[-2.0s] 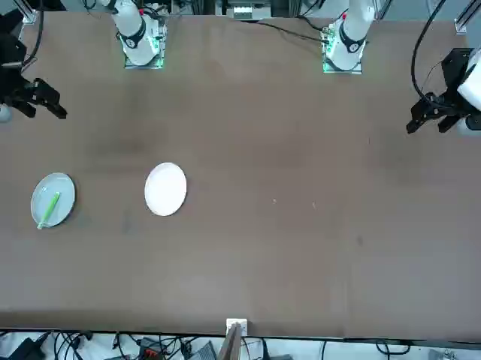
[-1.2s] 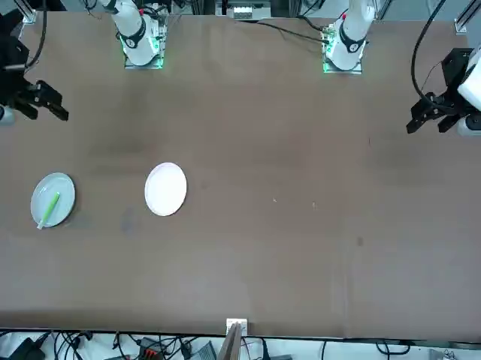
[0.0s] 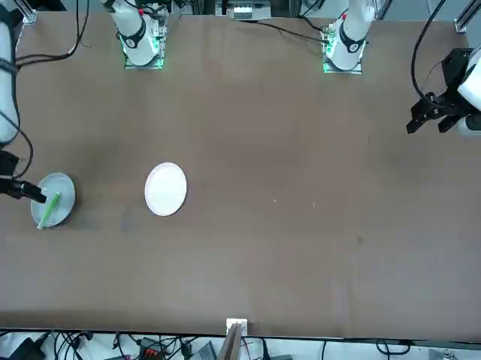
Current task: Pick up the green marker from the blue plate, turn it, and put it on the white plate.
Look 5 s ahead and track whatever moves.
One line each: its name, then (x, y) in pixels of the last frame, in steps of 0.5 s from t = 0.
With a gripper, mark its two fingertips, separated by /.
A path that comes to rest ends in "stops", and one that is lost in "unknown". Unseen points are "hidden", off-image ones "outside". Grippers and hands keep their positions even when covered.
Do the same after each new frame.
green marker: (49, 211) (49, 211) (49, 211) (49, 211) (49, 211) (43, 210) (38, 209) (40, 205) (68, 195) (102, 192) (127, 191)
left gripper: (43, 202)/(46, 198) (42, 211)/(45, 205) (50, 213)/(53, 209) (53, 214)/(56, 210) (56, 215)/(59, 211) (50, 214)/(53, 210) (44, 213)/(47, 209) (47, 210)/(50, 205) (72, 203)/(76, 199) (104, 202)/(109, 196) (127, 206)/(132, 198)

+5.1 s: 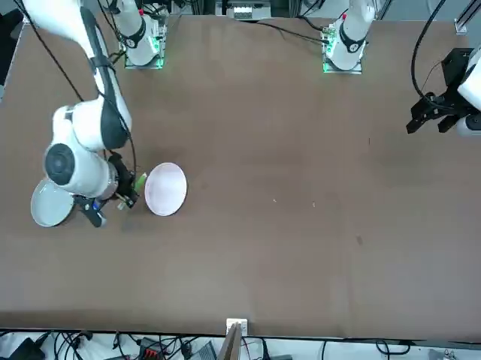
green marker: (133, 191) (144, 197) (150, 198) (155, 193) (159, 190) (158, 190) (161, 189) (164, 190) (164, 197) (163, 202) (163, 202)
left gripper: (132, 207)/(138, 199) (139, 217)/(145, 211) (144, 216)/(150, 211) (148, 212)/(154, 209) (151, 209)/(157, 205) (151, 209)/(157, 205) (154, 208)/(160, 204) (158, 208)/(164, 205) (157, 209)/(163, 206) (141, 207)/(148, 200) (112, 199)/(117, 193)

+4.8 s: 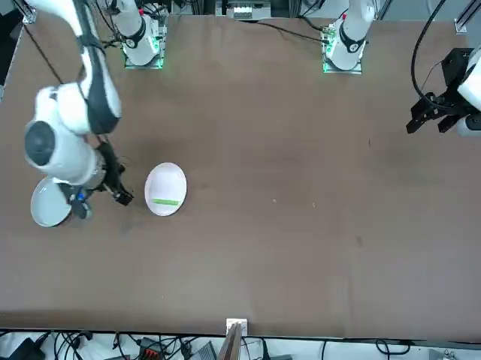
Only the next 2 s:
left gripper: (125, 205)/(133, 197) (98, 193)/(101, 188) (72, 174)/(75, 168) (60, 146)/(63, 140) (57, 127)/(60, 121)

